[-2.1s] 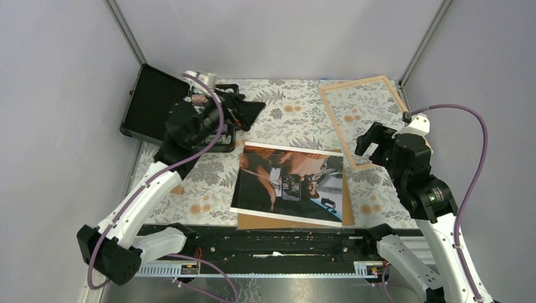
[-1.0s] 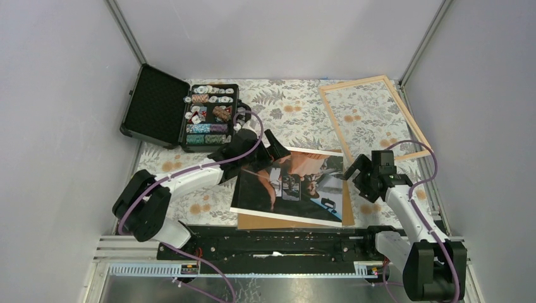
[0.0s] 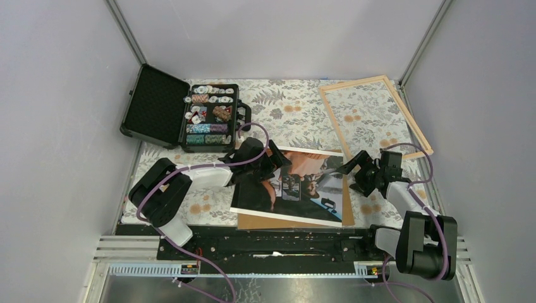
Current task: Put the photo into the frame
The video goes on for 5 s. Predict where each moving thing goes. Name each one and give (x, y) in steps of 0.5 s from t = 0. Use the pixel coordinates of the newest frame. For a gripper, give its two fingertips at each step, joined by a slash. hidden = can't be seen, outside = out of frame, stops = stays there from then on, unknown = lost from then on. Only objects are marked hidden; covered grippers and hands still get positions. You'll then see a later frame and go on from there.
clear acrylic pane: (291, 185) (291, 185) (290, 185) (287, 187) (287, 187) (288, 186) (293, 176) (312, 150) (331, 131) (341, 129) (346, 133)
robot's left gripper: (275, 175)/(291, 163) (275, 177)/(290, 165) (276, 177)/(291, 165) (276, 178)/(292, 165) (278, 179)/(294, 167) (279, 179)/(295, 168) (284, 150)/(300, 146) (279, 137)/(298, 140) (277, 137)/(297, 141) stops
robot's right gripper: (338, 170)/(350, 185) (337, 166)/(348, 180) (336, 163)/(347, 176) (333, 171)/(342, 183) (331, 178)/(337, 187) (334, 178)/(335, 180) (342, 172)/(342, 172) (358, 143)/(358, 143) (366, 128)/(366, 128) (373, 142)/(373, 142) (366, 148)/(366, 149)

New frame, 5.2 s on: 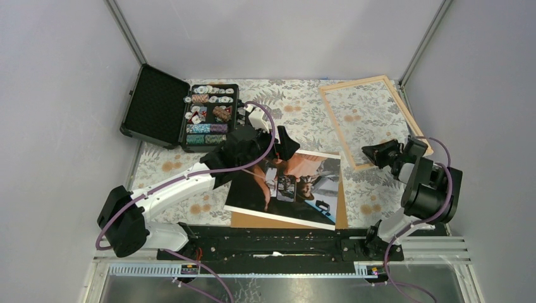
clear acrylic pane: (348, 135) (348, 133) (347, 130) (351, 122) (363, 119) (366, 119) (367, 120) (369, 120) stops
robot's right gripper: (363, 147)/(364, 149) (361, 142)/(362, 150) (356, 138)/(356, 143) (369, 126)/(369, 126) (386, 125)/(386, 125) (390, 128)/(390, 128) (392, 129)/(392, 129) (398, 131)/(398, 131) (401, 132)/(401, 132) (403, 132)/(403, 132) (406, 133)/(406, 133)

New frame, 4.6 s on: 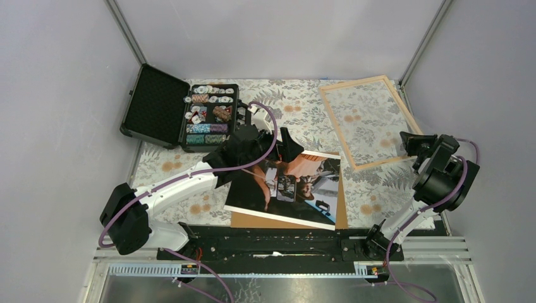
robot's left gripper: (284, 144)/(303, 148) (285, 144)/(304, 148) (285, 145)/(304, 149) (285, 145)/(304, 149) (285, 145)/(304, 149) (286, 145)/(304, 149) (286, 147)/(305, 150) (287, 149)/(306, 152) (289, 152)/(308, 156) stops
robot's right gripper: (404, 133)/(404, 133) (406, 133)/(406, 133) (407, 133)/(407, 133) (408, 135)/(408, 135) (408, 135)/(408, 135) (408, 133)/(408, 137) (393, 138)/(393, 145) (389, 138)/(389, 138) (392, 132)/(392, 132) (395, 126)/(395, 126) (397, 122)/(397, 122)

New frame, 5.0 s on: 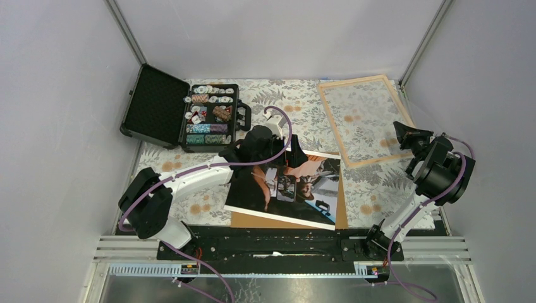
robot's left gripper: (289, 154)/(308, 158) (289, 154)/(308, 158) (289, 154)/(308, 158) (289, 154)/(308, 158) (289, 154)/(308, 158) (289, 154)/(308, 158) (289, 154)/(308, 158) (289, 154)/(308, 158) (291, 147)/(312, 148) (309, 131)/(327, 128) (314, 130)/(327, 127)
robot's right gripper: (397, 122)/(397, 122) (396, 120)/(396, 120) (396, 119)/(396, 119) (393, 119)/(393, 119) (392, 119)/(392, 119) (390, 120)/(390, 120) (390, 119)/(390, 119) (388, 119)/(388, 119) (383, 128)/(382, 135) (381, 131)/(380, 138) (379, 132)/(378, 139)

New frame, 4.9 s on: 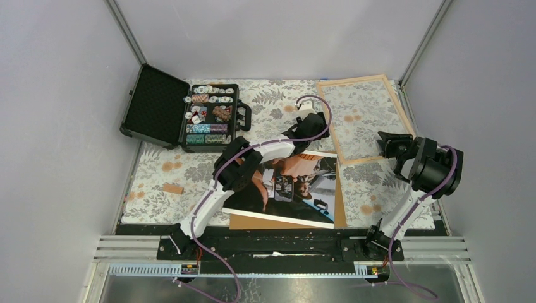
robot's left gripper: (314, 130)/(327, 127) (316, 129)/(326, 126) (316, 130)/(326, 127) (312, 129)/(323, 127) (311, 127)/(326, 125) (301, 125)/(317, 122) (300, 122)/(316, 119) (310, 121)/(325, 120) (316, 128)/(331, 125) stops
robot's right gripper: (379, 132)/(378, 139) (377, 134)/(376, 137) (377, 133)/(376, 138) (378, 131)/(379, 147) (382, 141)/(390, 158) (338, 138)/(351, 148) (332, 139)/(342, 148) (359, 113)/(377, 125) (394, 119)/(412, 131) (399, 125)/(416, 138) (397, 123)/(414, 137)

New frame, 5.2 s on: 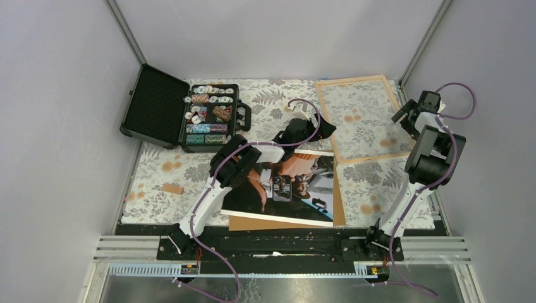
robot's left gripper: (320, 130)/(335, 127) (323, 130)/(337, 127) (322, 131)/(336, 128) (298, 120)/(314, 118) (297, 119)/(311, 114) (294, 122)/(306, 115) (302, 121)/(311, 113) (314, 121)/(321, 111) (317, 121)/(323, 112) (323, 120)/(327, 110) (323, 121)/(326, 112)
robot's right gripper: (396, 123)/(412, 137) (392, 123)/(408, 138) (396, 129)/(412, 143) (370, 118)/(390, 128) (327, 129)/(341, 130) (323, 136)/(332, 135) (327, 136)/(330, 136) (327, 129)/(331, 129) (337, 126)/(340, 126) (335, 127)/(338, 127) (329, 130)/(332, 130)

